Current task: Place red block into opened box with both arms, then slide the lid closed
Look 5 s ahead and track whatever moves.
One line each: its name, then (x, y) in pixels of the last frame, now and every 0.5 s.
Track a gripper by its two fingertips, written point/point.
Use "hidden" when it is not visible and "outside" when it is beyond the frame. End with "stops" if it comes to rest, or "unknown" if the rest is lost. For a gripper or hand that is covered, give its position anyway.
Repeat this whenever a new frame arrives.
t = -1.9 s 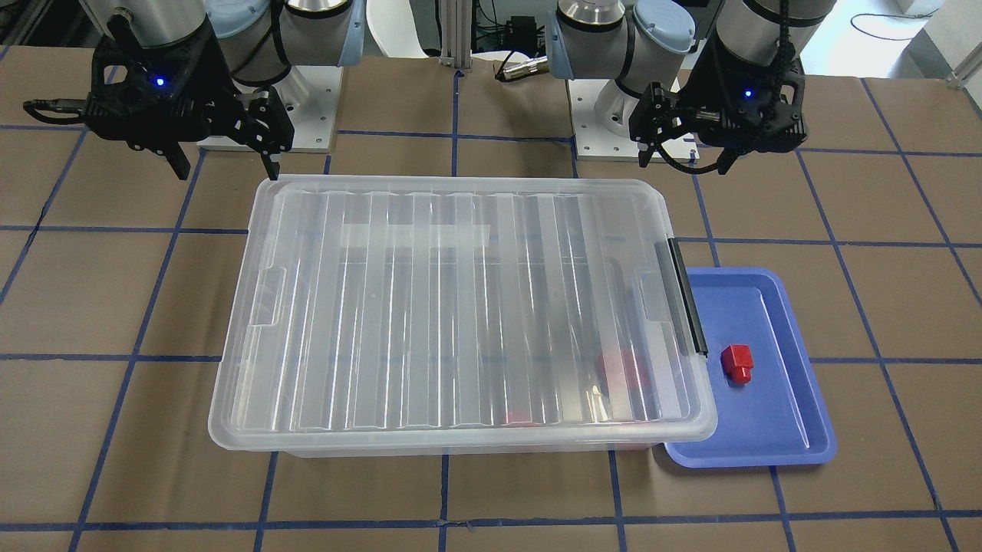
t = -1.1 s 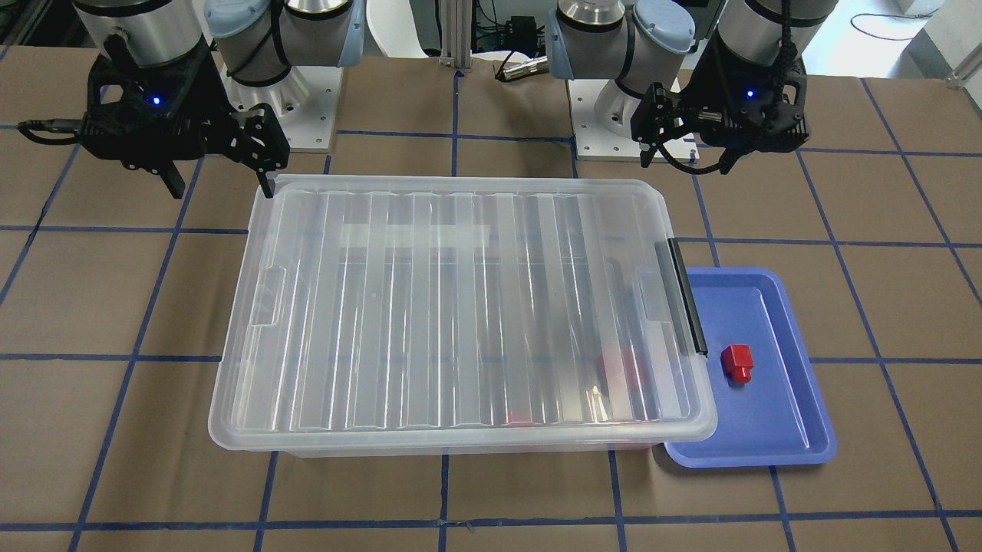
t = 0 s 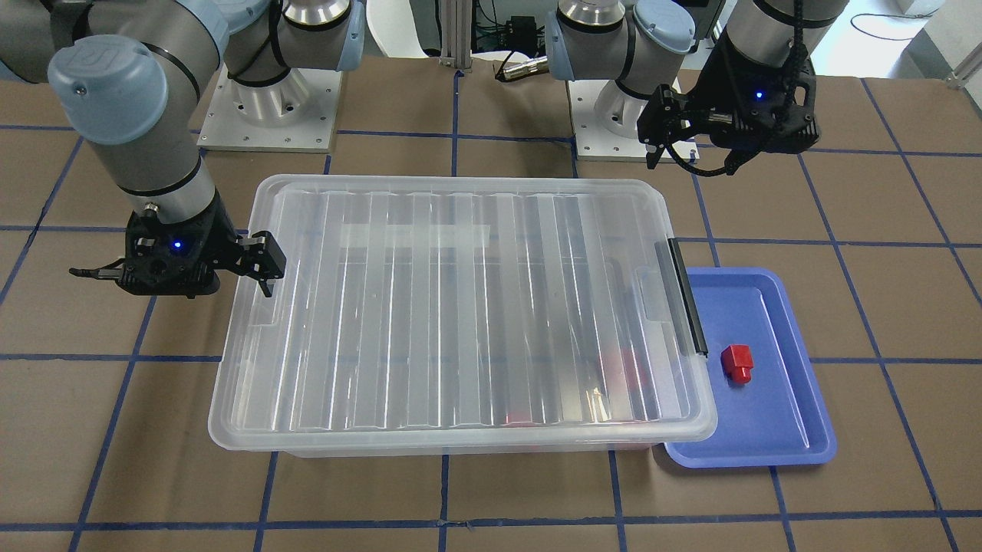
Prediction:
clear plastic lid: (462, 308) (441, 308) (411, 308) (383, 308) (355, 308) (331, 308) (315, 307) (299, 307) (289, 307) stops
red block: (738, 363) (738, 363) (738, 363) (738, 363) (738, 363) (738, 363) (738, 363) (738, 363) (751, 369) (751, 364) (722, 341)
robot's left gripper: (736, 177)/(665, 173) (810, 199)/(742, 197) (842, 253)/(776, 245) (846, 309)/(785, 299) (814, 354)/(758, 347) (781, 366)/(728, 357) (768, 367)/(718, 359) (755, 370)/(716, 364) (748, 374)/(730, 371) (784, 383)/(763, 379) (753, 357)/(728, 354)
robot's right gripper: (268, 294)/(198, 295) (247, 303)/(177, 304) (209, 306)/(138, 308) (164, 306)/(92, 307) (143, 306)/(70, 305) (110, 302)/(36, 301) (87, 297)/(13, 296) (76, 294)/(3, 292) (72, 293)/outside (65, 291)/outside (49, 263)/outside

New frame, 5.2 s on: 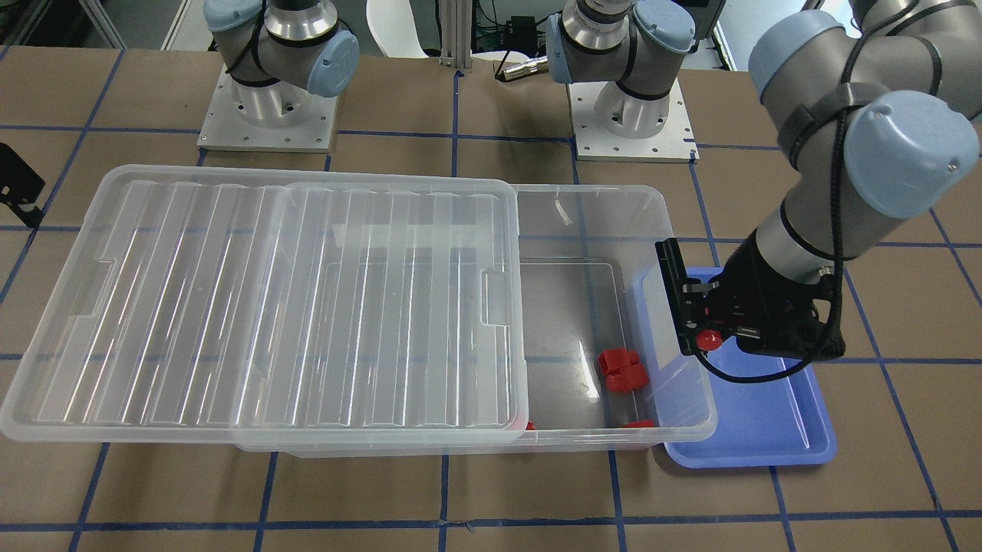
red block: (707, 330) (652, 322) (621, 332) (605, 353) (596, 352) (587, 350) stops
robot's left gripper: (713, 336)/(687, 333) (645, 326)/(620, 325) (623, 346)/(601, 345) (612, 354)/(591, 353) (600, 359)/(579, 358) (590, 356)/(570, 355) (588, 353)/(567, 352) (608, 353)/(559, 351) (626, 341)/(569, 338) (665, 301)/(600, 298) (721, 260)/(650, 256)
robot's right gripper: (34, 221)/outside (69, 170)/outside (216, 195)/(133, 188) (249, 209)/(167, 203) (249, 209)/(167, 204) (249, 209)/(168, 203) (249, 209)/(168, 203) (251, 207)/(169, 202) (245, 208)/(163, 203) (188, 207)/(103, 203) (65, 196)/outside

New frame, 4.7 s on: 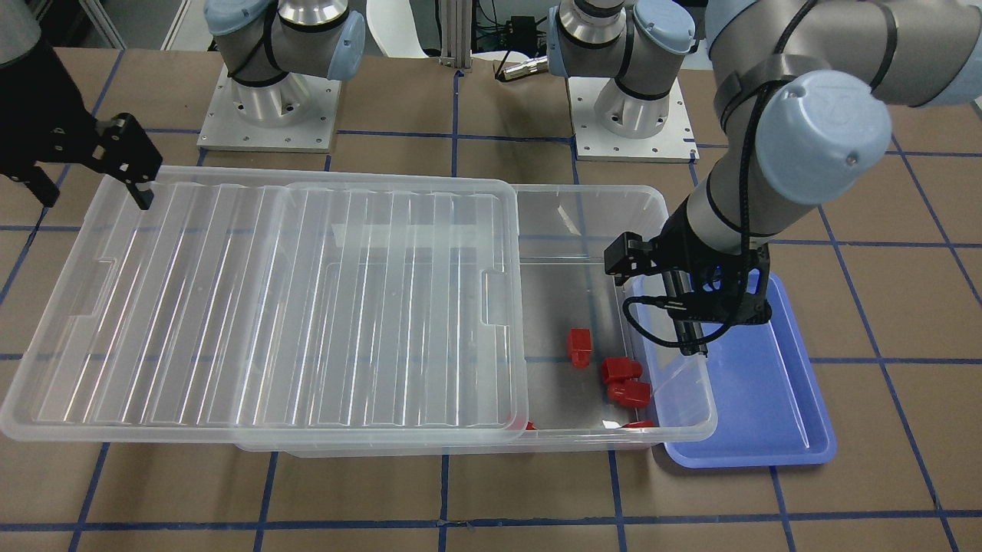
clear plastic lid: (287, 307) (287, 307) (287, 307) (297, 308) (309, 309) (336, 310) (386, 310) (434, 310) (456, 310) stops
robot's left gripper: (686, 285)/(618, 281) (725, 243)/(654, 239) (715, 202)/(643, 195) (716, 195)/(644, 188) stops
robot's right gripper: (148, 204)/(60, 201) (7, 186)/outside (3, 201)/outside (51, 244)/outside (79, 264)/(11, 268) (114, 274)/(46, 278) (175, 283)/(108, 285) (222, 283)/(154, 289) (225, 284)/(156, 290) (178, 261)/(98, 266) (161, 175)/(71, 177)

